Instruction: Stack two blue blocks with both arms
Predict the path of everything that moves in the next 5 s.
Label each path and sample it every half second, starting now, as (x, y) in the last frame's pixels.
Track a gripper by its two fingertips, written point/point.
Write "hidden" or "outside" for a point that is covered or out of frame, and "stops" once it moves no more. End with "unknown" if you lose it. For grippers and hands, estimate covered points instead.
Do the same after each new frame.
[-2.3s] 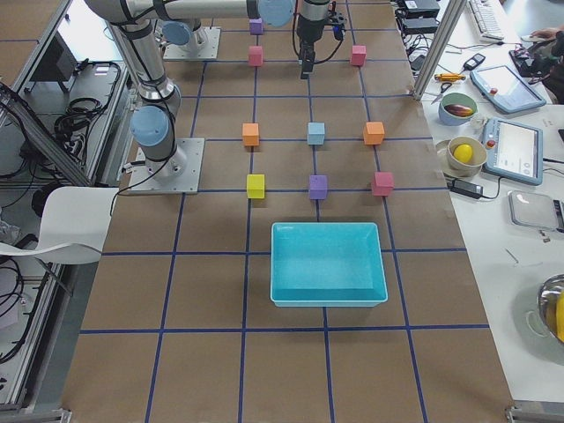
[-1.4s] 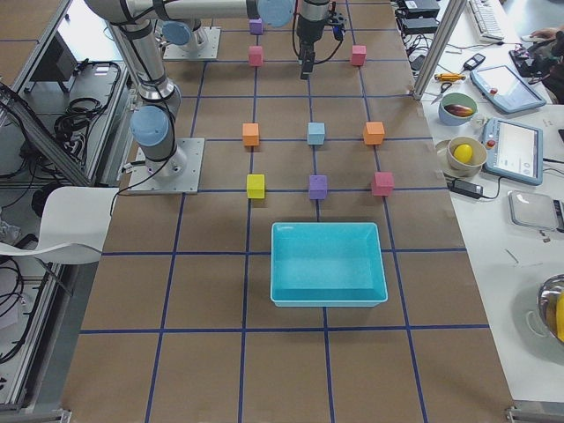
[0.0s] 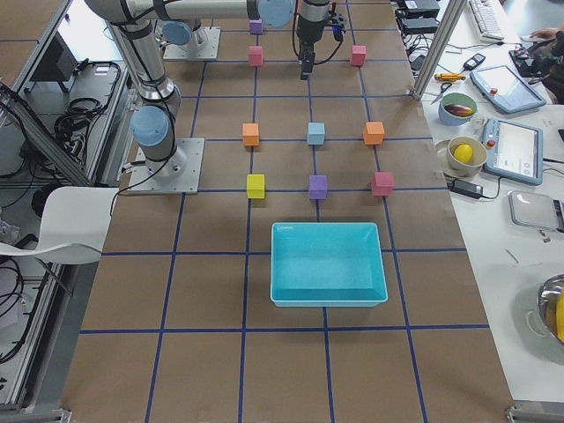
light blue block: (316, 133) (316, 133) (316, 133) (316, 133) (316, 133) (316, 133) (316, 133) (316, 133) (315, 121) (314, 106) (313, 92)
robot's left gripper: outside outside outside outside outside outside/(306, 11) (308, 22)/(307, 33) (307, 38)/(307, 49) (304, 47)/(304, 58) (303, 50)/(302, 61) (303, 53)/(303, 60)
robot's right gripper: (302, 61)/(303, 79) (302, 61)/(303, 79) (302, 61)/(303, 79) (310, 66)/(312, 84) (327, 96)/(329, 113) (321, 113)/(323, 131) (319, 121)/(320, 138) (320, 124)/(321, 141) (322, 126)/(323, 136) (326, 101)/(325, 110) (318, 88)/(318, 96)

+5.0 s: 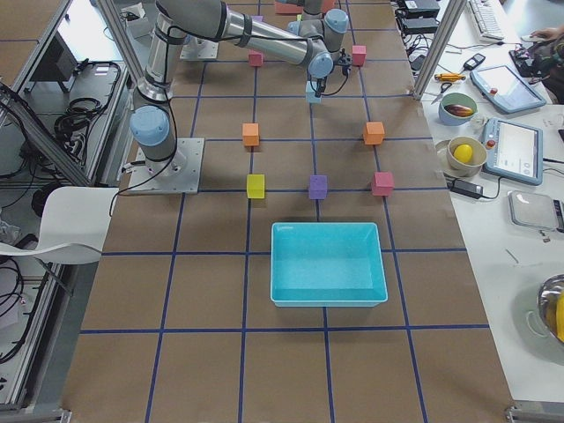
robot's left gripper: (303, 53)/(303, 60) (307, 48)/(306, 55) (312, 31)/(312, 38) (313, 26)/(313, 33) (308, 39)/(310, 46) (308, 56)/(310, 64) (307, 73)/(308, 80) (306, 76)/(306, 84) (306, 76)/(306, 86) (305, 59)/(305, 73) (298, 16)/(299, 28)
robot's right gripper: (318, 88)/(318, 96) (314, 86)/(314, 95) (312, 87)/(313, 95) (313, 82)/(315, 97) (324, 79)/(325, 95) (325, 79)/(325, 98) (315, 68)/(313, 87) (311, 64)/(310, 82) stops

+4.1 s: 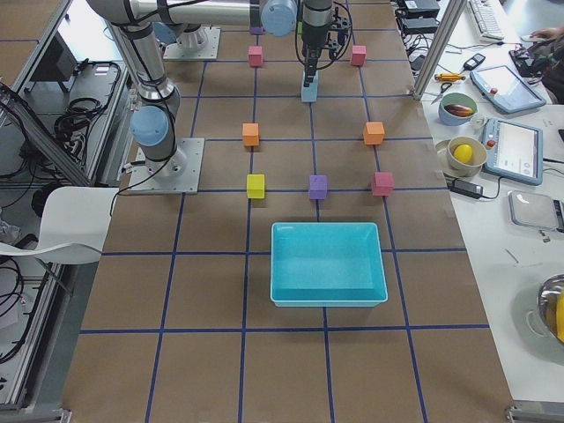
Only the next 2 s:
robot's left gripper: (307, 73)/(307, 84) (303, 51)/(303, 64) (298, 2)/(300, 13) outside outside

